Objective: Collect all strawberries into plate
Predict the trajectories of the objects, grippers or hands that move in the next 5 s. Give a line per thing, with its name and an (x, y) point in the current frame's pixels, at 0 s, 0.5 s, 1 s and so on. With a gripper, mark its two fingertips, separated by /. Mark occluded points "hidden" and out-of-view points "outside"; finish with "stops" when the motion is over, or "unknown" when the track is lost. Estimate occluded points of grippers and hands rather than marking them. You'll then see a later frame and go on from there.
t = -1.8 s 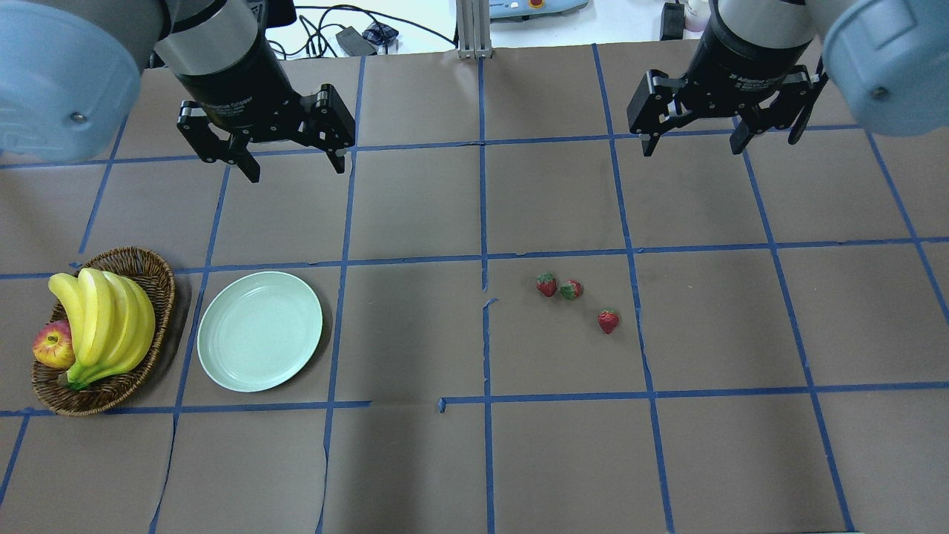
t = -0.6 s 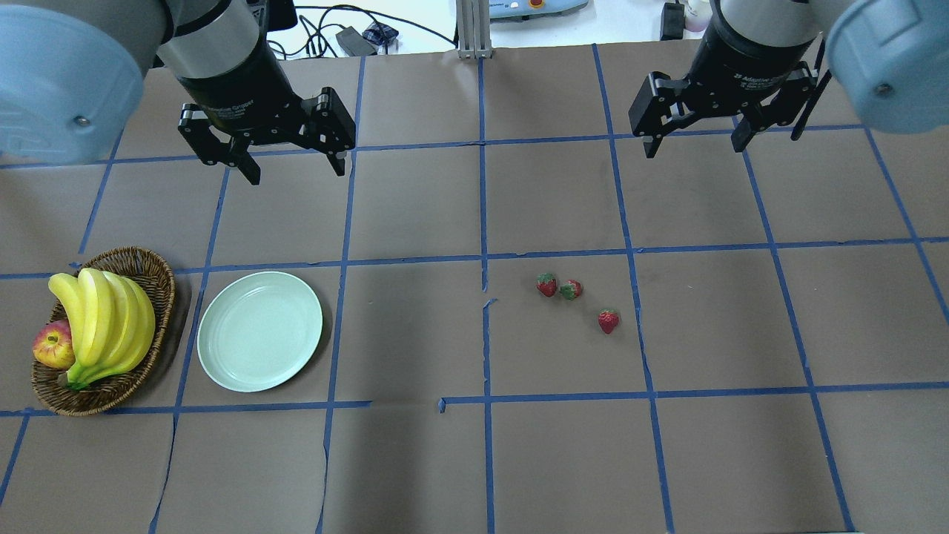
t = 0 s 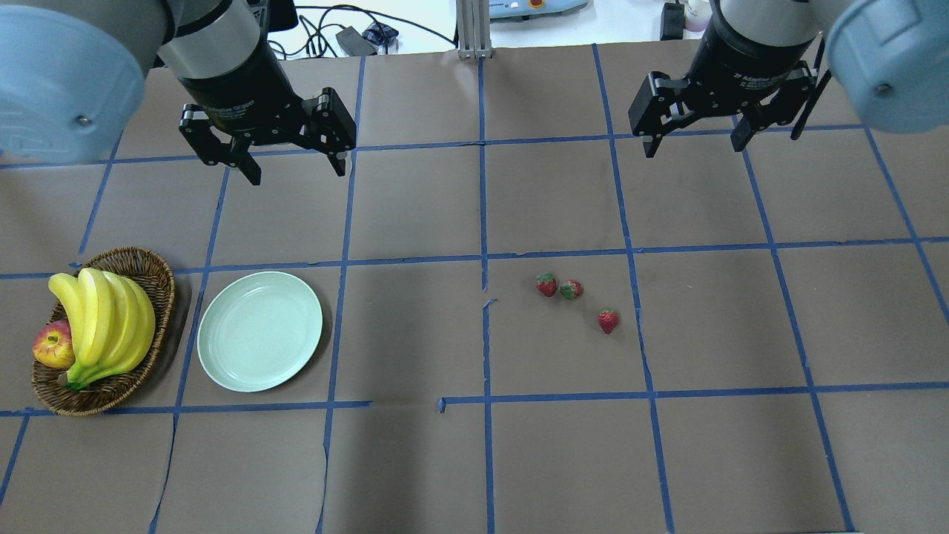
red strawberry: (608, 320) (608, 320) (608, 320) (608, 320) (603, 319) (566, 308) (518, 305) (434, 330) (409, 335) (400, 343) (400, 343)
robot's left gripper: (262, 179)/(339, 170) (262, 179)/(339, 170) (266, 189)/(342, 180) (268, 195)/(344, 187) (268, 196)/(344, 187) (269, 197)/(344, 188) (269, 197)/(344, 188) (268, 196)/(344, 188) (268, 197)/(343, 189) (269, 202)/(345, 194) (272, 208)/(347, 200)
robot's right gripper: (650, 150)/(731, 145) (634, 164)/(708, 160) (609, 228)/(670, 224) (587, 315)/(641, 309) (585, 326)/(635, 319) (592, 306)/(611, 304) (506, 303)/(526, 303) (429, 323)/(449, 324) (430, 309)/(481, 311) (534, 268)/(589, 265) (572, 266)/(624, 283)

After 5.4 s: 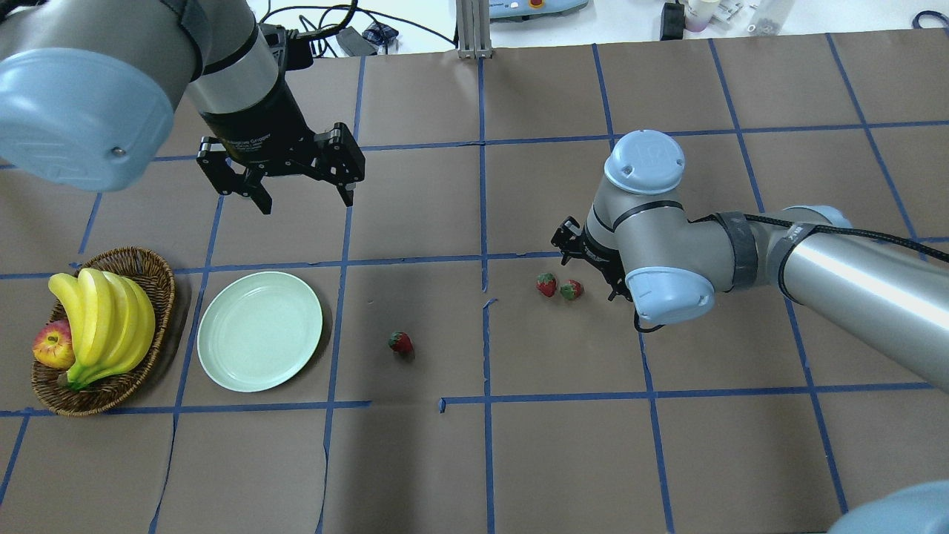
red strawberry: (571, 289) (571, 289) (571, 289) hidden hidden hidden hidden (439, 289) stops
red strawberry: (547, 285) (547, 285) (546, 289) hidden hidden hidden hidden (546, 291) (532, 289) (507, 287) (480, 288)
robot's right gripper: (570, 260)/(612, 293) (557, 260)/(590, 296) (557, 276)/(584, 305) (562, 264)/(575, 276) (493, 259)/(510, 268) (448, 311)/(467, 317) (449, 292)/(500, 306) (508, 269)/(561, 277) (519, 280)/(566, 285) (533, 283)/(552, 285) (473, 282)/(491, 288)

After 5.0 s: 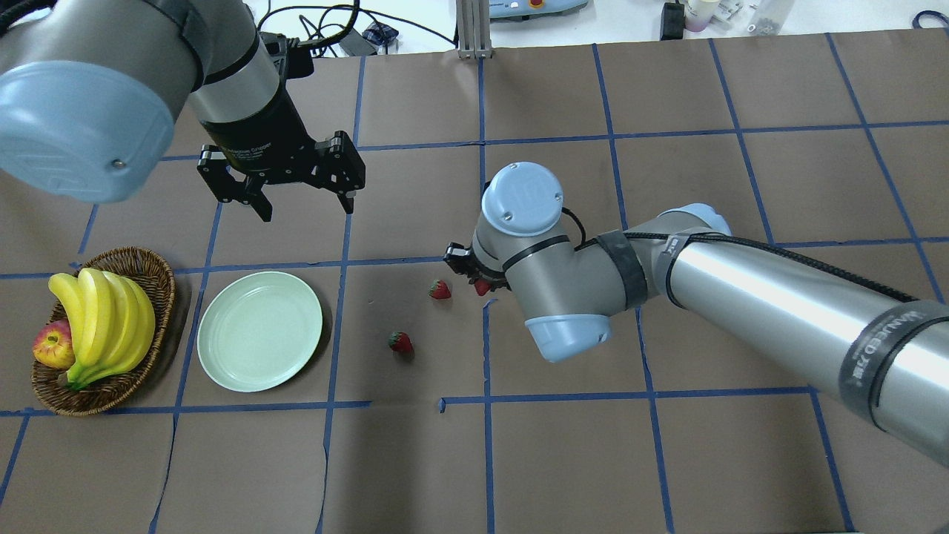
red strawberry: (400, 343) (400, 343) (400, 343) (400, 343) (400, 343) (400, 343) (400, 343) (400, 343) (400, 344) (400, 345) (378, 347)
red strawberry: (483, 285) (449, 330) (464, 335) stops
robot's left gripper: (273, 216)/(348, 208) (272, 215)/(347, 207) (272, 215)/(347, 207) (272, 214)/(347, 206) (274, 216)/(349, 208) (279, 219)/(352, 211) (330, 263)/(394, 260) (367, 316)/(417, 315) (378, 332)/(421, 330) (387, 339)/(413, 337) (375, 313)/(394, 312)
robot's right gripper: (479, 277)/(497, 283) (439, 325)/(459, 331) (446, 307)/(500, 318) (553, 233)/(618, 235) (637, 157)/(715, 155) (646, 146)/(726, 143) stops

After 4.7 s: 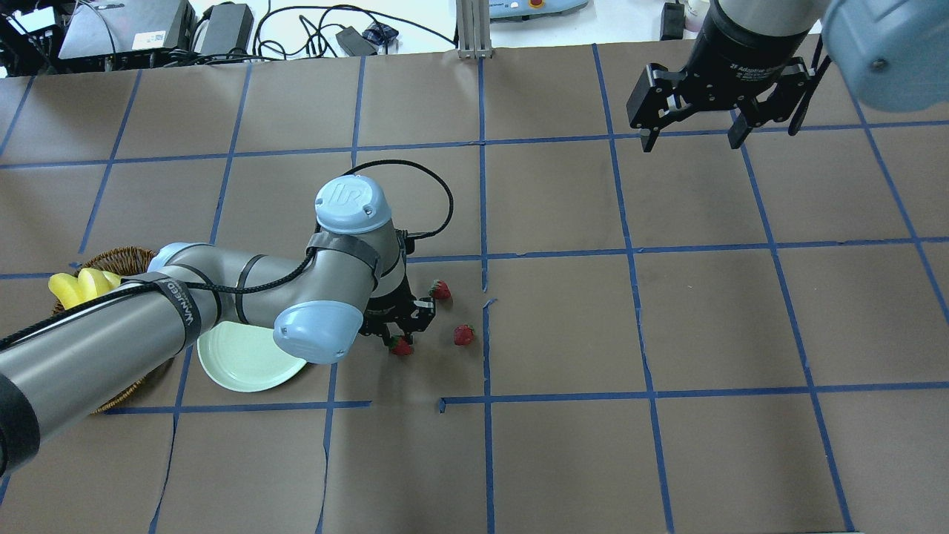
red strawberry: (400, 346) (364, 348) (328, 350) (292, 351) stops
red strawberry: (439, 289) (439, 289) (439, 289) (439, 289) (435, 287) (431, 285) (403, 297) (349, 325) (295, 354) (267, 368) (271, 365)
robot's left gripper: (389, 339)/(408, 337) (341, 299)/(360, 299) (264, 325)/(295, 323) (319, 287)/(374, 272) (400, 284)/(446, 267) (422, 294)/(450, 284) (367, 282)/(386, 279) (261, 311)/(281, 310) (281, 314)/(330, 309) (398, 310)/(452, 294) (438, 332)/(485, 317)

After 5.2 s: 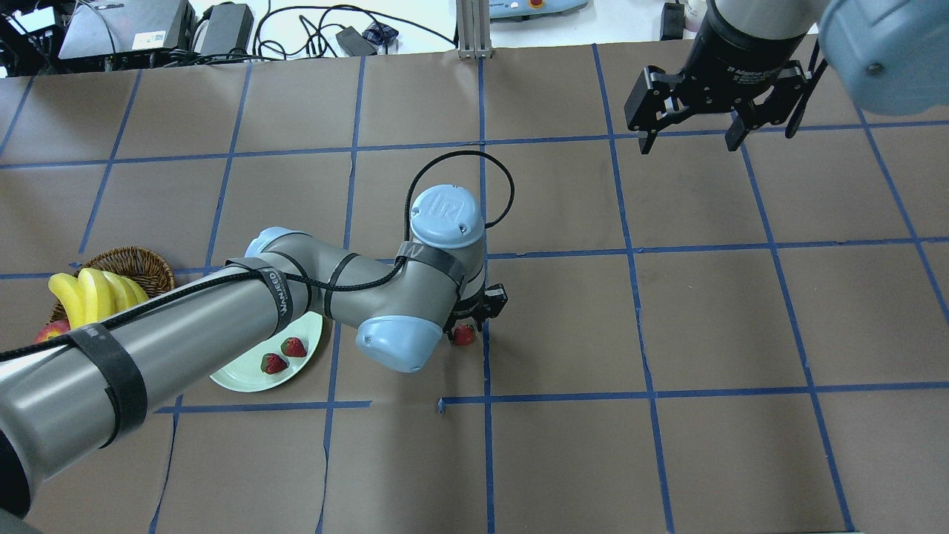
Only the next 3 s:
red strawberry: (464, 335) (418, 312) (365, 312) (311, 313) (279, 314) stops
robot's left gripper: (447, 334)/(479, 324) (420, 312)/(439, 307) (294, 295)/(314, 293) (255, 307)/(289, 304) (251, 224)/(316, 222) (227, 174)/(303, 172) (249, 171)/(323, 165)

